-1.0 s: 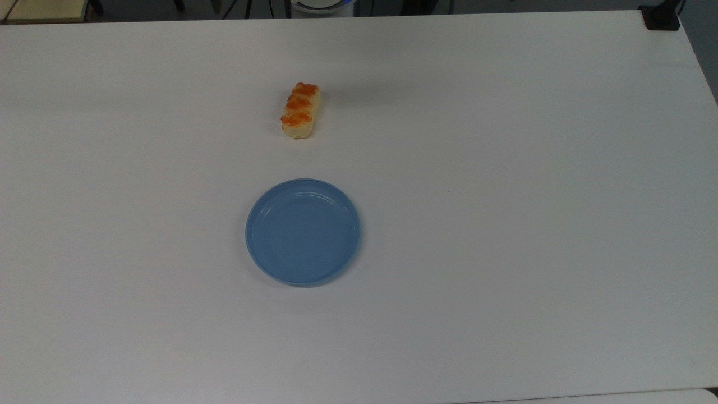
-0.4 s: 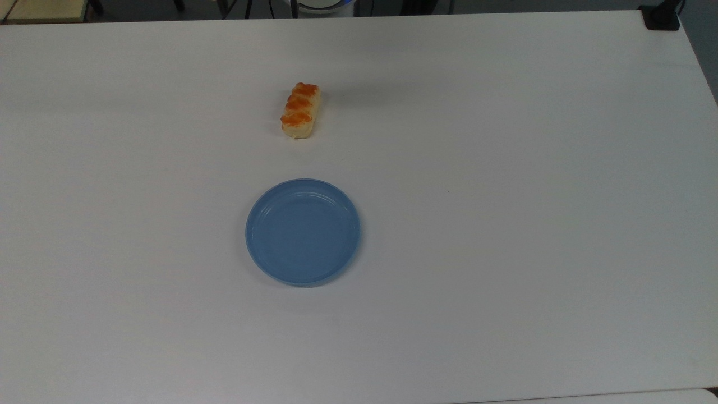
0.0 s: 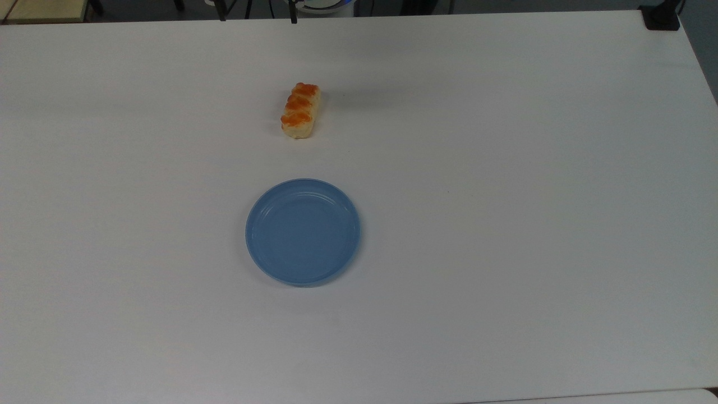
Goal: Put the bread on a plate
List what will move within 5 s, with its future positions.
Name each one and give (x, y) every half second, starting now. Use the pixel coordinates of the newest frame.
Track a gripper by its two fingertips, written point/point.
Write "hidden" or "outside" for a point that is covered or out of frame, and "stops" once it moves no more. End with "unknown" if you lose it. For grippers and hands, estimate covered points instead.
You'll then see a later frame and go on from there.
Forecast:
toasted bread roll: (301, 110) (301, 110) (301, 110) (301, 110) (301, 110) (301, 110) (304, 114) (296, 129) (296, 190) (299, 221) (301, 229)
gripper: (224, 14)/(290, 16) (225, 21)/(291, 23) (227, 28)/(292, 30) (252, 71)/(310, 71) (271, 96)/(320, 95) (277, 108)/(323, 109) (291, 122)/(319, 123) (285, 141)/(301, 142) (288, 204)/(306, 205) (281, 232)/(321, 236) (270, 217)/(326, 224)

